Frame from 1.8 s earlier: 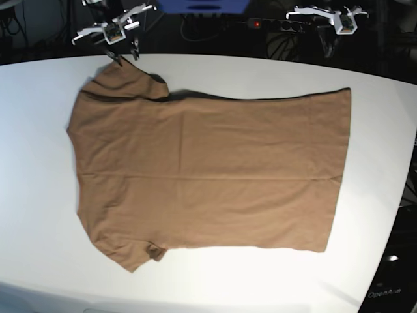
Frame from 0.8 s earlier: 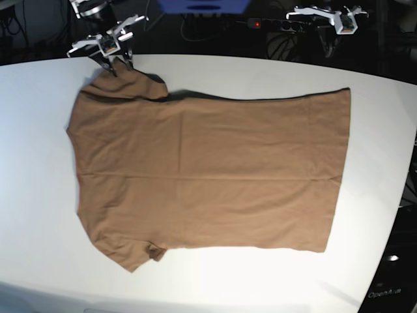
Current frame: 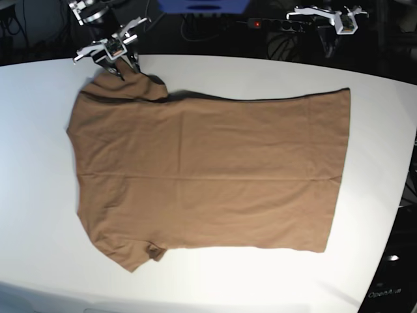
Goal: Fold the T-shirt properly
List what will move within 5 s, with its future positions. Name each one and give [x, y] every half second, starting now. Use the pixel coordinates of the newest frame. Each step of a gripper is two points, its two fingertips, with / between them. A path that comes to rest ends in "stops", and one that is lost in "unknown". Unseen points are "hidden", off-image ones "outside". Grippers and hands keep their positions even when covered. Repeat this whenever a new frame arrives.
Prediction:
robot's left gripper: [324, 54]/[323, 54] [324, 54]/[323, 54] [324, 54]/[323, 54] [324, 56]/[323, 56] [364, 79]/[342, 81] [360, 98]/[342, 98] [359, 96]/[342, 96] [355, 100]/[338, 100] [344, 104]/[327, 103] [335, 104]/[333, 103] [346, 102]/[344, 102]
robot's right gripper: [137, 68]/[124, 75] [141, 76]/[129, 82] [138, 77]/[137, 78] [136, 77]/[135, 78] [136, 78]/[135, 78] [135, 78]/[134, 79] [135, 78]/[134, 79] [135, 78]/[134, 79] [135, 78]/[134, 79] [135, 78]/[134, 79] [129, 82]/[128, 82]

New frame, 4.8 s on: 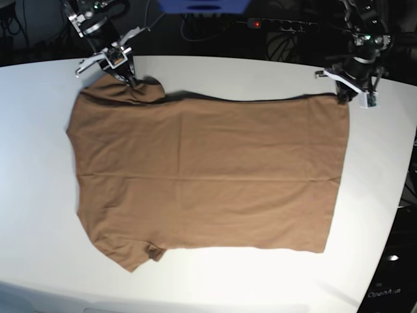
brown T-shirt: [201, 172] [201, 172] [201, 172] [202, 172] [202, 173] [202, 177] [201, 188] [201, 191] [201, 193] stops
robot's left gripper: [343, 100]/[341, 100] [347, 102]/[345, 102] [347, 103]/[345, 103] [348, 110]/[345, 110] [348, 110]/[346, 110] [354, 128]/[351, 128] [361, 145]/[358, 145] [348, 161]/[345, 161] [343, 180]/[340, 180] [341, 192]/[339, 192] [342, 195]/[340, 195]
robot's right gripper: [131, 79]/[130, 80] [123, 82]/[121, 83] [126, 89]/[125, 89] [127, 93]/[126, 94] [122, 97]/[121, 98] [120, 117]/[119, 118] [114, 153]/[113, 154] [113, 166]/[112, 167] [114, 175]/[113, 176] [115, 190]/[114, 191] [115, 193]/[114, 194]

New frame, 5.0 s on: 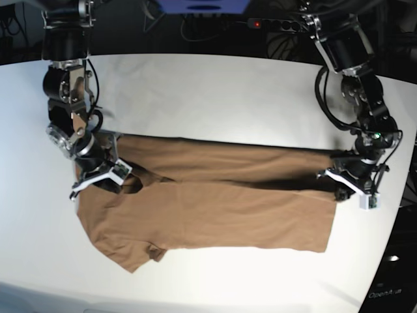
robot's left gripper: [342, 195]/[340, 195] [340, 196]/[338, 196] [342, 196]/[339, 196] [361, 202]/[325, 204] [346, 180]/[322, 181] [344, 177]/[326, 177] [347, 172]/[329, 172] [349, 174]/[330, 174] [333, 179]/[331, 179] [335, 168]/[333, 168] [332, 160]/[330, 160]
robot's right gripper: [115, 193]/[114, 194] [118, 191]/[117, 192] [125, 186]/[108, 207] [118, 191]/[100, 212] [88, 188]/[78, 197] [98, 162]/[97, 163] [132, 186]/[131, 187] [106, 185]/[105, 186] [82, 188]/[80, 188] [80, 177]/[79, 177] [85, 156]/[84, 156]

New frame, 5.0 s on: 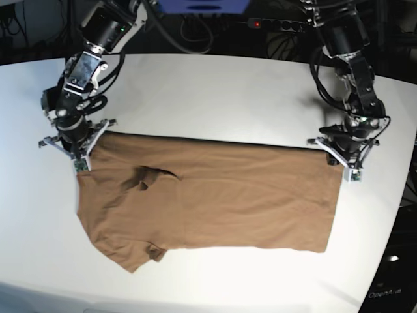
brown T-shirt: [199, 196] [202, 194] [201, 176] [200, 158] [198, 148] [196, 143] stops
robot's left gripper: [332, 160]/[330, 160] [340, 153]/[338, 153] [341, 133]/[339, 133] [339, 113]/[337, 113] [336, 97]/[334, 97] [336, 94]/[334, 94] [336, 94]/[334, 94] [335, 92]/[333, 92] [337, 96]/[335, 96] [343, 112]/[340, 112] [378, 150]/[376, 150]
robot's right gripper: [85, 156]/[84, 156] [91, 143]/[90, 143] [92, 129]/[91, 129] [85, 99]/[84, 99] [77, 83]/[75, 83] [76, 86]/[75, 86] [76, 93]/[75, 93] [68, 103]/[67, 103] [75, 96]/[73, 96] [75, 97]/[73, 97] [65, 159]/[64, 159]

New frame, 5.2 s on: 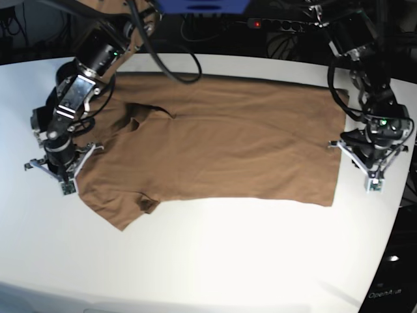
robot's left gripper: [363, 162]/[361, 161] [364, 187]/[362, 187] [364, 199]/[338, 195] [354, 206]/[329, 204] [344, 211]/[320, 209] [343, 208]/[320, 206] [340, 202]/[317, 201] [331, 201]/[326, 201] [329, 201]/[325, 201] [328, 201]/[323, 201] [326, 202]/[321, 202]
robot's right gripper: [69, 180]/[68, 180] [78, 207]/[60, 211] [87, 205]/[67, 210] [85, 200]/[66, 206] [86, 197]/[67, 202] [84, 196]/[64, 201] [85, 191]/[65, 196] [84, 191]/[65, 196] [92, 212]/[72, 220] [106, 220]/[87, 228] [110, 216]/[92, 222]

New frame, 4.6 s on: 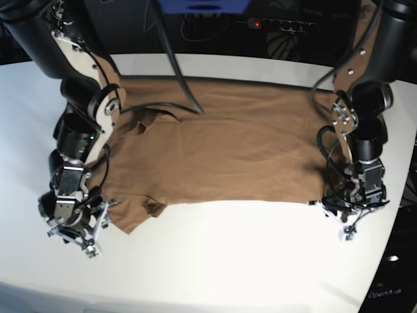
brown T-shirt: [201, 144] [201, 145] [201, 146] [199, 148] [196, 152] [194, 148] [194, 140] [194, 133] [194, 128] [191, 124] [188, 121]
robot's left gripper: [328, 201]/[323, 201] [325, 202]/[320, 202] [325, 201]/[320, 201] [324, 200]/[320, 200] [316, 201]/[312, 201] [318, 180]/[313, 179] [325, 179]/[320, 178] [323, 169]/[318, 168] [333, 156]/[328, 154] [341, 148]/[336, 147] [342, 144]/[337, 142]
robot's right gripper: [102, 224]/[84, 231] [113, 215]/[95, 221] [118, 212]/[101, 218] [110, 215]/[109, 215] [96, 207]/[95, 208] [95, 199]/[94, 200] [86, 186]/[85, 186] [82, 172]/[81, 173] [78, 157]/[77, 157] [74, 142]/[73, 143] [66, 133]/[64, 134]

